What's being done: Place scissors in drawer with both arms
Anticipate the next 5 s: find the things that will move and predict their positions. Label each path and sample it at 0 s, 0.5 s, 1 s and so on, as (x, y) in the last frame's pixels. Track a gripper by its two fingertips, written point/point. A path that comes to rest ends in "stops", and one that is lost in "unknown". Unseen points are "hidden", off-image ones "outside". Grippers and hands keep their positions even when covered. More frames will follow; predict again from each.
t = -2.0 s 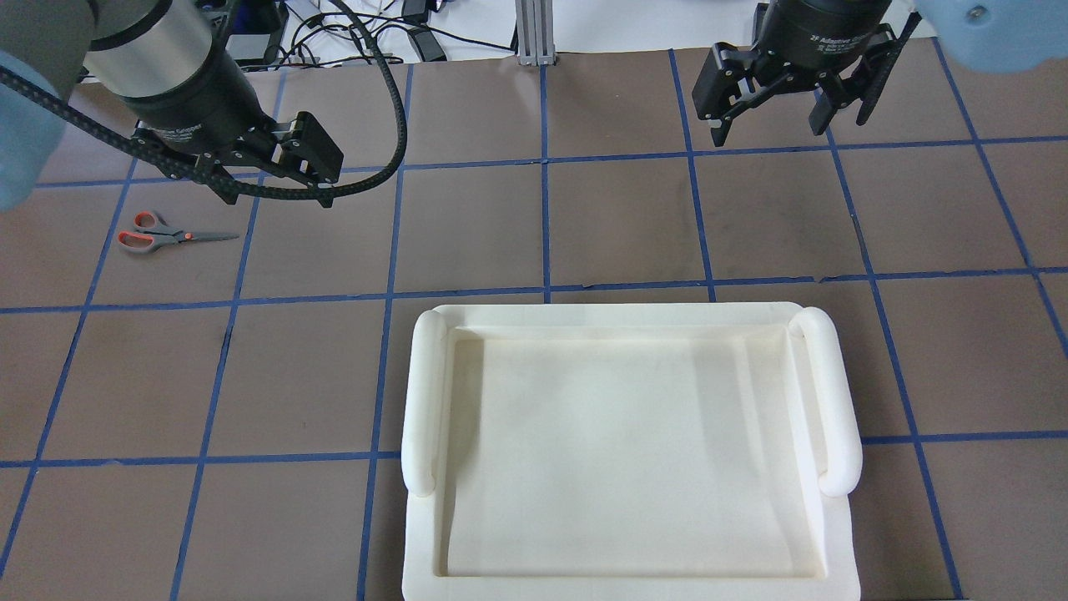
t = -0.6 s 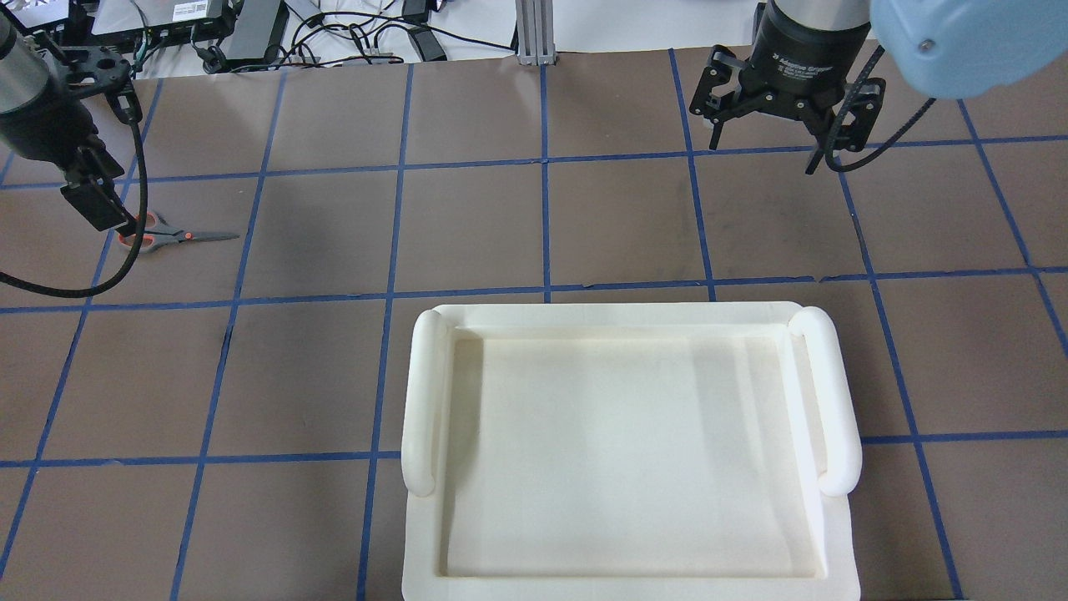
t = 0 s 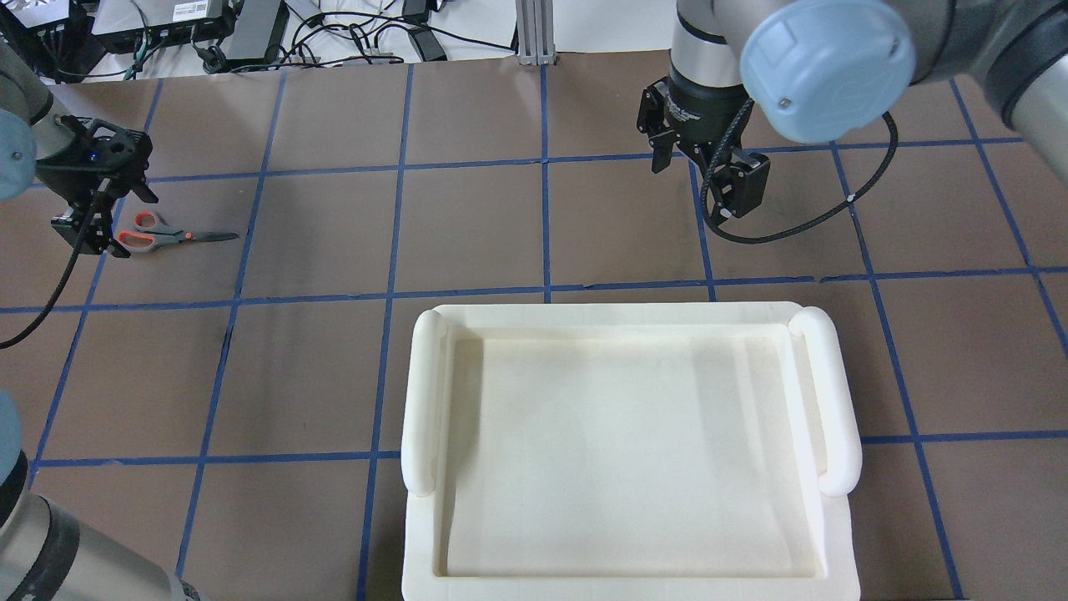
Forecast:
robot's left gripper: (154, 207)/(128, 257) (160, 209)/(128, 256) (163, 215)/(136, 261) (169, 219)/(146, 265) (178, 216)/(160, 258) (181, 219)/(162, 261) (184, 224)/(165, 266) (178, 229)/(161, 269) (175, 243)/(166, 265) (172, 251)/(170, 255) (173, 250)/(171, 254)
robot's right gripper: (664, 172)/(717, 222) (621, 199)/(654, 251) (595, 222)/(615, 275) (577, 248)/(591, 299) (582, 269)/(595, 318) (586, 283)/(596, 329) (584, 288)/(594, 334) (584, 297)/(593, 341) (583, 300)/(593, 343) (583, 301)/(592, 343) (572, 269)/(584, 314)

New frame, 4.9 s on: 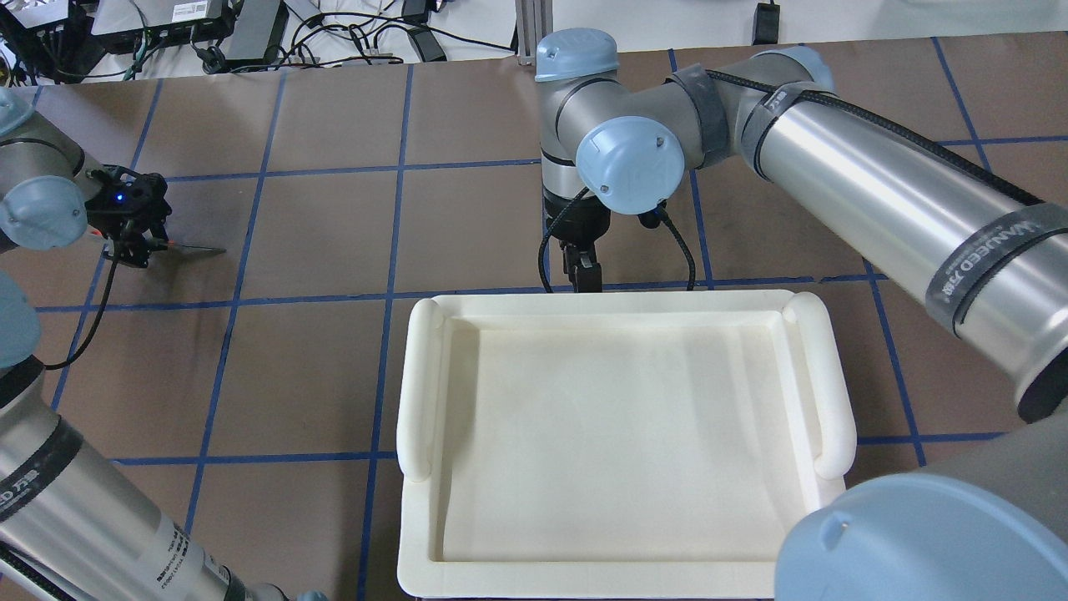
orange-handled scissors: (157, 247) (157, 249) (157, 250) (157, 250) (157, 250) (155, 250) (152, 245) (157, 219) (167, 194) (190, 177) (239, 182)
wooden drawer with white handle: hidden (597, 354) (598, 343) (599, 330) (598, 318) (601, 306) (599, 295) (598, 289) (599, 283) stops
robot's left gripper: (172, 250)/(170, 254) (176, 248)/(169, 262) (176, 237)/(159, 274) (174, 234)/(156, 274) (173, 238)/(158, 270) (171, 247)/(163, 265) (170, 243)/(162, 260) (174, 217)/(165, 236) (179, 189)/(168, 209) (199, 174)/(187, 196) (239, 176)/(226, 199)
robot's right gripper: (575, 277)/(586, 321) (571, 255)/(586, 301) (571, 239)/(588, 285) (571, 228)/(591, 273) (568, 217)/(589, 261) (574, 204)/(596, 248) (574, 196)/(597, 238) (571, 191)/(594, 233) (573, 186)/(596, 228) (576, 183)/(601, 225) (579, 178)/(604, 220)

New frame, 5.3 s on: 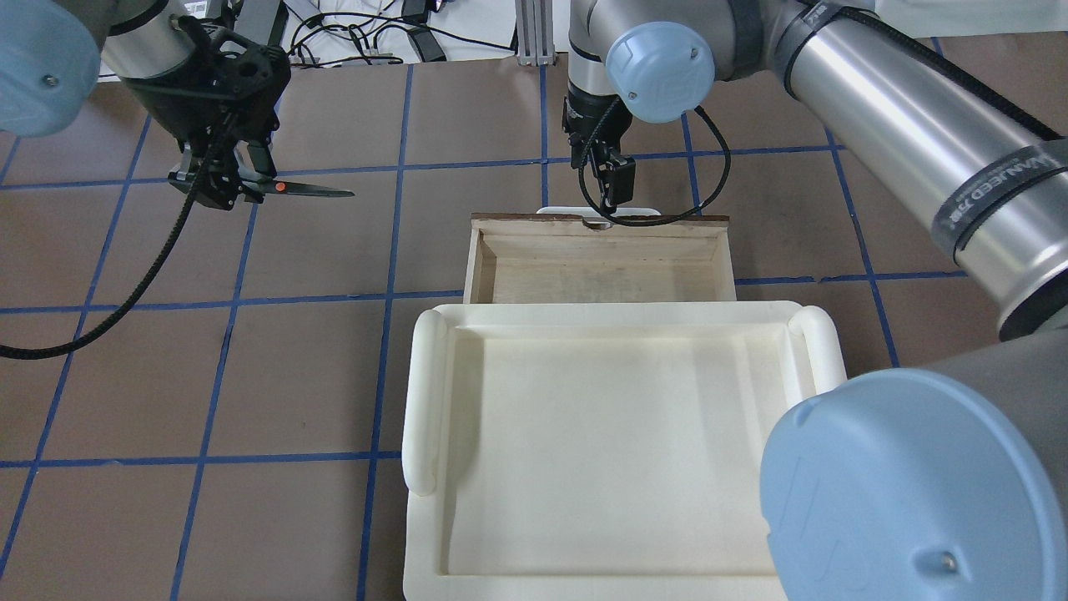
orange-handled scissors: (269, 185) (334, 197) (413, 226) (473, 238) (530, 250) (557, 262) (566, 272) (573, 281) (576, 285) stops
robot's left gripper: (273, 182)/(259, 206) (336, 191)/(323, 216) (422, 221)/(412, 247) (474, 234)/(469, 259) (535, 247)/(534, 271) (561, 259)/(562, 283) (568, 271)/(569, 294) (577, 279)/(577, 302) (577, 281)/(578, 304) (574, 258)/(575, 314) (531, 200)/(536, 263)
robot's right gripper: (582, 168)/(608, 212) (606, 137)/(643, 183) (694, 89)/(753, 132) (775, 87)/(861, 108) (776, 90)/(870, 98) (746, 104)/(838, 108) (744, 121)/(836, 121) (745, 137)/(838, 135) (747, 141)/(840, 139) (750, 149)/(843, 147) (750, 151)/(844, 148)

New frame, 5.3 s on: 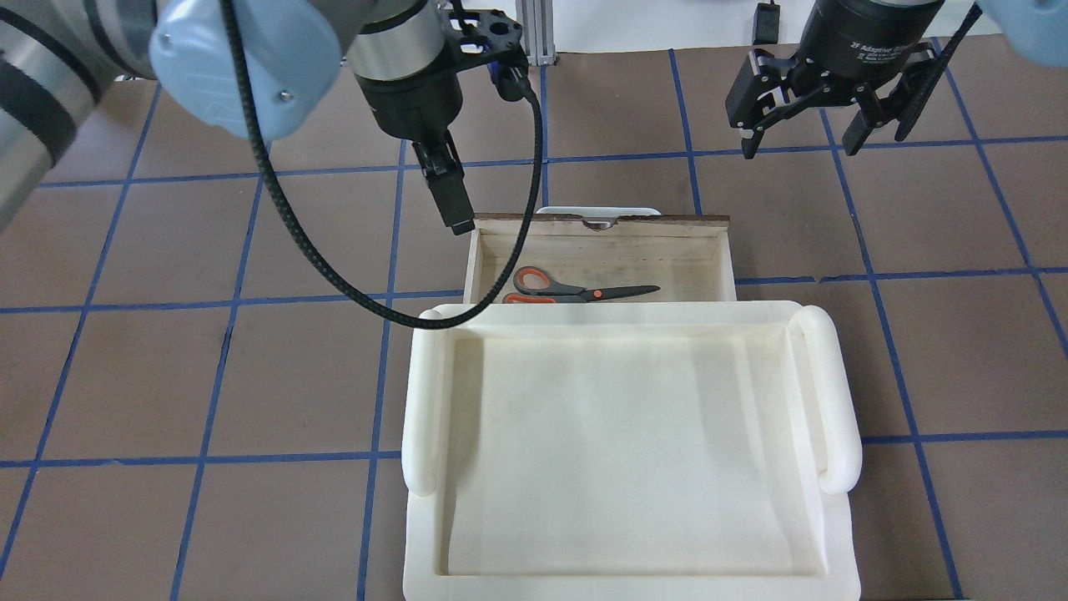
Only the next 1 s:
robot's left gripper: (445, 171)/(466, 230) (294, 165)/(361, 194) (262, 197)/(347, 199)

